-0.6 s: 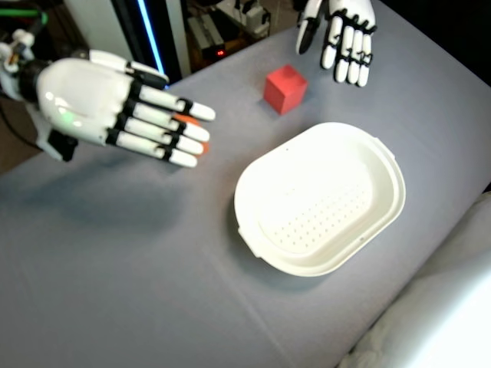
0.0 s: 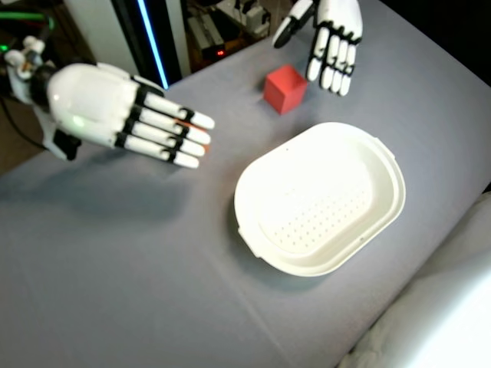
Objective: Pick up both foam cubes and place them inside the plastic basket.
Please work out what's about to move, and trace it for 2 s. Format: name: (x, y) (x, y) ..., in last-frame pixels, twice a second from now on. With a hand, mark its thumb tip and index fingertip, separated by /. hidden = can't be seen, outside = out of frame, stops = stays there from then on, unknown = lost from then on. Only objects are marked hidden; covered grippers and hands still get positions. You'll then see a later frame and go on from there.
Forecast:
red foam cube: (285, 89) (285, 89) (302, 103) (323, 120) (344, 137)
orange foam cube: (187, 135) (187, 135) (215, 148) (249, 165) (283, 182)
left robot hand: (163, 92)/(213, 124) (168, 112)/(222, 142) (197, 123)/(252, 157) (232, 131)/(287, 172) (267, 139)/(323, 187)
right robot hand: (275, 46)/(311, 79) (272, 69)/(301, 108) (287, 89)/(319, 129) (306, 108)/(345, 148) (325, 127)/(370, 166)

